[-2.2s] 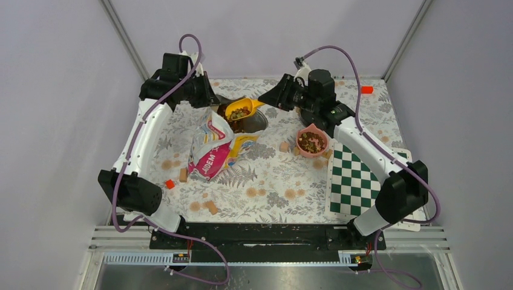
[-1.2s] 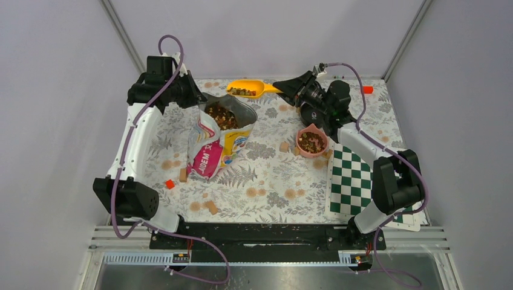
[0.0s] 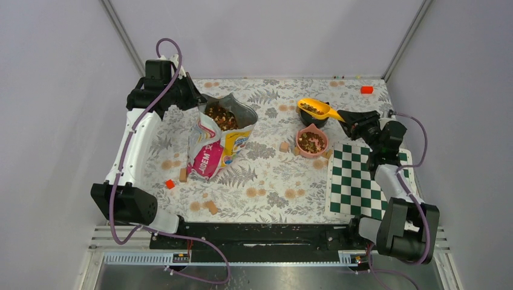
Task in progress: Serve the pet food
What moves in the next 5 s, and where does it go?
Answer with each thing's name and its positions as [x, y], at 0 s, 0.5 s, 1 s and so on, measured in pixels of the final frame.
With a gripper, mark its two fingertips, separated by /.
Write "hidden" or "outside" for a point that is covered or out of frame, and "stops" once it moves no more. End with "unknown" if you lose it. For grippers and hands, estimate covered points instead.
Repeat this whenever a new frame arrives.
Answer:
yellow scoop: [317, 109] [325, 129] [329, 135] [331, 133] [329, 127] [287, 111] [252, 123] [241, 128] [243, 120] [248, 105] [257, 116]
robot's left gripper: [206, 101]/[206, 101] [206, 101]/[206, 101] [206, 101]/[206, 101] [206, 101]/[206, 101] [207, 101]/[208, 101] [222, 105]/[222, 105] [227, 107]/[228, 107] [230, 107]/[230, 107] [228, 106]/[229, 106] [221, 104]/[221, 103] [219, 103]/[220, 103]
robot's right gripper: [338, 111]/[337, 115] [345, 128]/[345, 132] [346, 133]/[347, 137] [343, 126]/[347, 130] [339, 119]/[343, 122] [293, 94]/[295, 96] [261, 114]/[265, 114] [237, 128]/[241, 128] [242, 117]/[245, 119] [268, 94]/[270, 96] [272, 104]/[276, 105]

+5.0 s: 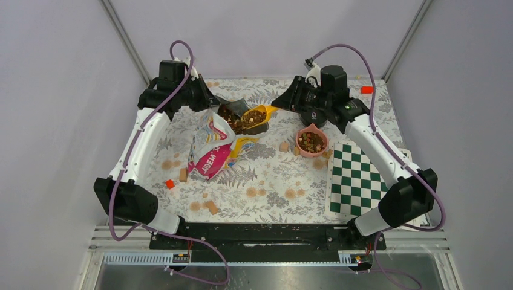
yellow scoop: [257, 116] [262, 116] [261, 117] [249, 113] [246, 99] [260, 99] [294, 113] [316, 130] [330, 141] [334, 139] [316, 125]
robot's left gripper: [219, 103]/[220, 103] [219, 103]/[219, 103] [218, 103]/[219, 103] [210, 100]/[210, 100] [204, 100]/[205, 99] stops
robot's right gripper: [272, 104]/[276, 105] [276, 104]/[279, 105] [276, 106]/[280, 107] [268, 105]/[269, 109] [272, 93]/[271, 96] [280, 98]/[279, 101] [317, 115]/[317, 118] [335, 136]/[336, 139] [343, 139]/[347, 142] [346, 136]/[350, 139] [333, 123]/[338, 125]

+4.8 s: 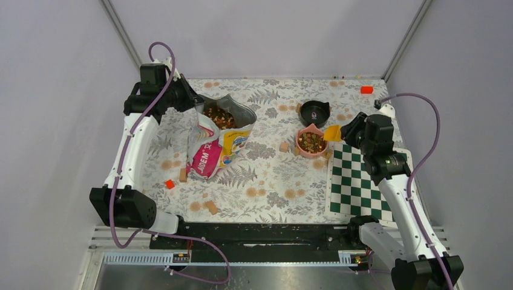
yellow scoop: [334, 133] [278, 108] [247, 118] [237, 126] [234, 121] [236, 105] [246, 111] [252, 115] [254, 112] [254, 107] [262, 96]
robot's left gripper: [204, 101]/[204, 101] [207, 101]/[207, 101] [215, 103]/[215, 103] [219, 103]/[220, 103] [215, 102]/[216, 102] [212, 101]/[212, 100] [210, 100]/[211, 100] stops
robot's right gripper: [343, 128]/[348, 130] [299, 104]/[301, 105] [261, 110]/[265, 110] [233, 128]/[237, 126] [229, 119]/[232, 120] [259, 91]/[260, 94] [264, 99]/[267, 101] [269, 106]/[272, 106] [271, 104]/[274, 104] [272, 101]/[275, 102] [283, 92]/[283, 95]

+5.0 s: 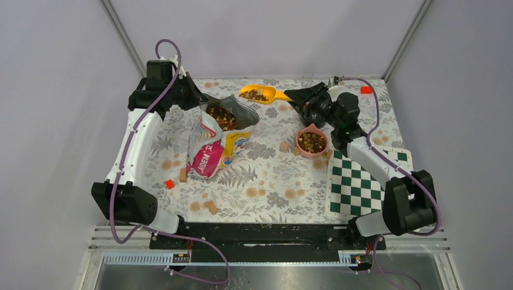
yellow scoop: [263, 95] [304, 89] [328, 106] [334, 112] [331, 110] [296, 87] [245, 115] hidden hidden [231, 124] [236, 114]
robot's right gripper: [285, 91]/[285, 95] [325, 90]/[324, 94] [345, 105]/[346, 109] [346, 107]/[349, 110] [337, 102]/[342, 104] [312, 83]/[315, 85] [251, 109]/[255, 108] [226, 133]/[231, 131] [225, 133]/[229, 132] [242, 111]/[245, 113] [254, 103]/[257, 105]

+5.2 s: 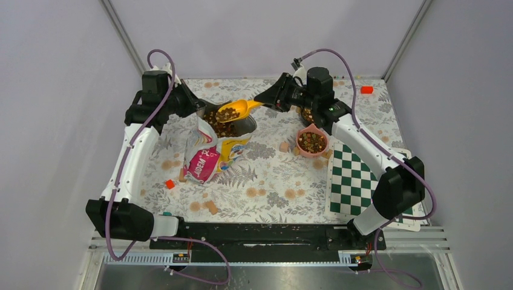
yellow scoop: [238, 110] [240, 101] [249, 90] [280, 83] [317, 91] [335, 105] [335, 112] [333, 110] [334, 109] [337, 109] [329, 109]
robot's right gripper: [255, 98]/[258, 101] [263, 93]/[263, 97] [269, 83]/[268, 86] [303, 82]/[302, 86] [345, 91]/[344, 95] [351, 109]/[351, 112] [349, 108]/[351, 111] [342, 103]/[346, 105] [340, 103]/[345, 104] [343, 100]/[347, 102] [341, 98]/[344, 101]

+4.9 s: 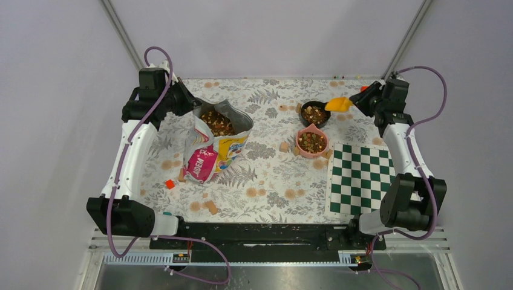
yellow scoop: [340, 104] [304, 138] [298, 163] [302, 174] stops
pet food bag: [216, 141] [216, 141] [216, 141] [216, 141] [216, 141] [216, 141] [216, 140] [223, 140] [224, 140] [228, 135] [233, 135]
robot's left gripper: [201, 103]/[201, 103] [201, 103]/[201, 103] [202, 103]/[202, 103] [202, 103]/[202, 103] [203, 103]/[203, 103] [202, 104]/[202, 104] [195, 103]/[203, 101] [199, 127]/[212, 132] [214, 138]/[221, 143] [200, 132]/[200, 132] [199, 130]/[200, 130]
robot's right gripper: [351, 98]/[354, 101] [313, 132]/[315, 135] [313, 163]/[316, 166] [324, 161]/[342, 173] [294, 126]/[312, 127] [226, 114]/[241, 106] [233, 107]/[233, 107] [246, 107]/[246, 107] [247, 109]/[247, 109] [254, 104]/[254, 104] [258, 99]/[268, 99]

